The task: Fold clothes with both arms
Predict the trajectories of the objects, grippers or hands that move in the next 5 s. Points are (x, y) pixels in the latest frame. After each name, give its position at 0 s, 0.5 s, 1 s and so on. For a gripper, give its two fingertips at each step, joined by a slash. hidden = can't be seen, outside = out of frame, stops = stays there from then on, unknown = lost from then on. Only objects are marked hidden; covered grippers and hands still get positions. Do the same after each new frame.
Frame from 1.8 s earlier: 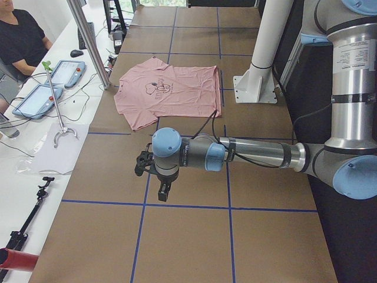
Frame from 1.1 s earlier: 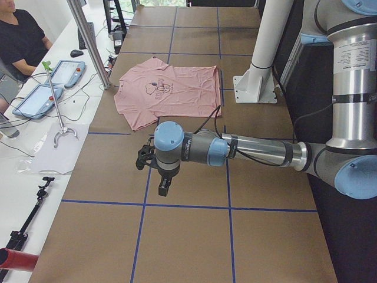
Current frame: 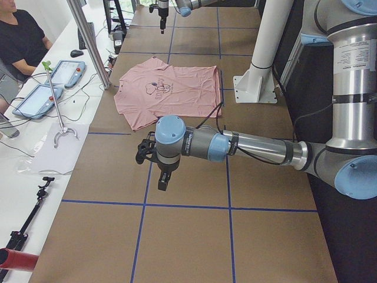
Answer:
robot's left gripper: (164, 186)/(170, 166) (164, 185)/(170, 165) (164, 185)/(170, 165) (164, 185)/(171, 165) (164, 185)/(171, 165) (164, 185)/(171, 165) (164, 184)/(170, 165) (163, 184)/(170, 164) (158, 176)/(165, 156) (147, 147)/(153, 130) (136, 130)/(141, 117)
robot's right gripper: (160, 38)/(162, 33) (152, 53)/(156, 49) (153, 58)/(156, 54) (153, 59)/(155, 56) (153, 59)/(154, 57) (152, 59)/(152, 59) (149, 67)/(149, 67) (145, 70)/(145, 70) (145, 70)/(149, 66) (155, 62)/(160, 58) (164, 54)/(168, 51)

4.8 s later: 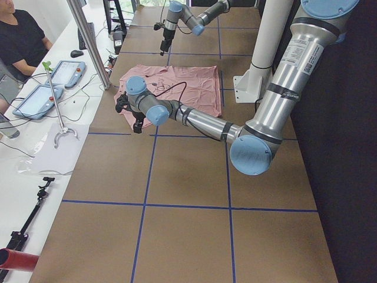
robot's left gripper: (141, 133)/(146, 118) (129, 130)/(133, 119) (132, 131)/(135, 124) (132, 132)/(134, 127) (132, 126)/(132, 126) (135, 103)/(135, 103) (137, 98)/(137, 98) (136, 98)/(136, 97) (142, 98)/(143, 91) (147, 101)/(148, 91) (147, 102)/(148, 91)
robot's right gripper: (161, 57)/(165, 53) (168, 51)/(172, 48) (168, 51)/(172, 48) (168, 51)/(172, 48) (168, 51)/(172, 48) (168, 51)/(172, 48) (168, 52)/(172, 49) (170, 53)/(173, 50) (180, 61)/(185, 58) (205, 69)/(211, 65) (210, 68)/(216, 64)

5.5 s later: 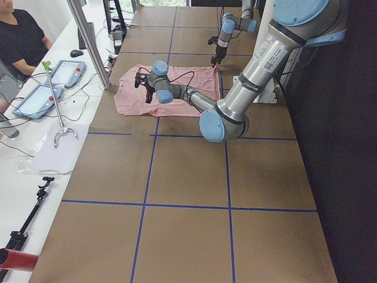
robot's left gripper: (147, 102)/(149, 91) (147, 102)/(149, 91) (153, 100)/(153, 88) (191, 98)/(188, 87) (211, 108)/(206, 98) (215, 115)/(210, 107) (218, 116)/(213, 109) (216, 113)/(216, 112) (218, 109)/(218, 109) (222, 111)/(220, 109) (223, 113)/(218, 107)
robot's right gripper: (213, 68)/(218, 64) (215, 68)/(217, 67) (216, 66)/(216, 66) (216, 64)/(217, 64) (217, 63)/(217, 63) (217, 63)/(217, 63) (217, 63)/(217, 63) stops

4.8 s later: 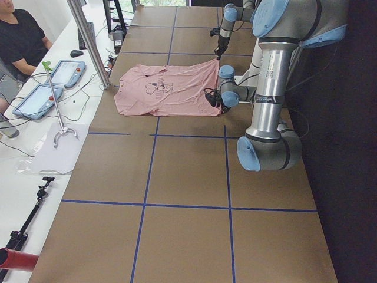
pink T-shirt: (168, 90) (168, 90) (169, 90) (174, 89) (173, 89) (165, 90) (159, 90) (156, 90) stops
robot's left gripper: (223, 113)/(218, 107) (222, 113)/(218, 109) (219, 111)/(219, 111) (225, 104)/(225, 104) (222, 94)/(222, 94) (186, 93)/(186, 93) (156, 102)/(156, 102) (144, 105)/(144, 105) (137, 111)/(137, 110) (135, 110)/(134, 105) (139, 107)/(138, 101)
robot's right gripper: (218, 60)/(218, 60) (218, 60)/(218, 60) (218, 60)/(218, 60) (221, 58)/(222, 58) (217, 50)/(218, 50) (188, 52)/(188, 52) (162, 55)/(162, 55) (151, 59)/(151, 59) (148, 62)/(148, 62) (145, 63)/(149, 61) (152, 60)/(157, 58)

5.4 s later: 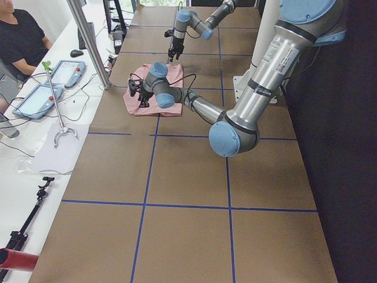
pink T-shirt: (154, 91) (154, 91) (154, 91) (154, 91) (168, 86) (182, 80) (190, 78) stops
robot's left gripper: (141, 108)/(140, 101) (141, 109)/(140, 102) (141, 109)/(140, 102) (141, 109)/(140, 103) (141, 108)/(140, 102) (142, 106)/(140, 99) (162, 96)/(160, 89) (188, 101)/(184, 94) (195, 105)/(191, 98) (200, 106)/(196, 100) (200, 108)/(196, 102)
robot's right gripper: (171, 63)/(177, 60) (175, 66)/(180, 64) (175, 66)/(181, 64) (177, 67)/(182, 65) (187, 64)/(187, 64) (210, 57)/(211, 57) (226, 56)/(226, 56) (208, 49)/(214, 46) (201, 45)/(209, 43) stops

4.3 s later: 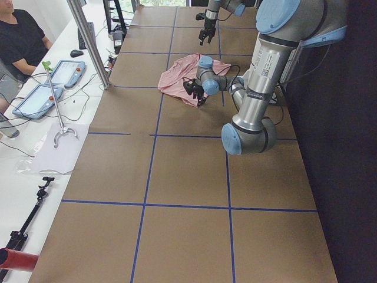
pink T-shirt: (193, 78) (193, 78) (193, 78) (192, 78) (188, 82) (178, 86) (170, 89) stops
robot's left gripper: (199, 106)/(195, 99) (200, 107)/(196, 101) (200, 108)/(196, 103) (195, 105)/(195, 105) (173, 102)/(173, 102) (143, 98)/(143, 98) (131, 100)/(130, 97) (146, 103)/(145, 95) (151, 103)/(150, 95) stops
robot's right gripper: (201, 46)/(208, 44) (201, 46)/(208, 44) (201, 46)/(208, 44) (201, 46)/(208, 44) (201, 46)/(208, 44) (200, 46)/(207, 44) (199, 46)/(206, 44) (198, 62)/(204, 58) (204, 75)/(204, 68) (202, 83)/(199, 75) (201, 84)/(198, 75)

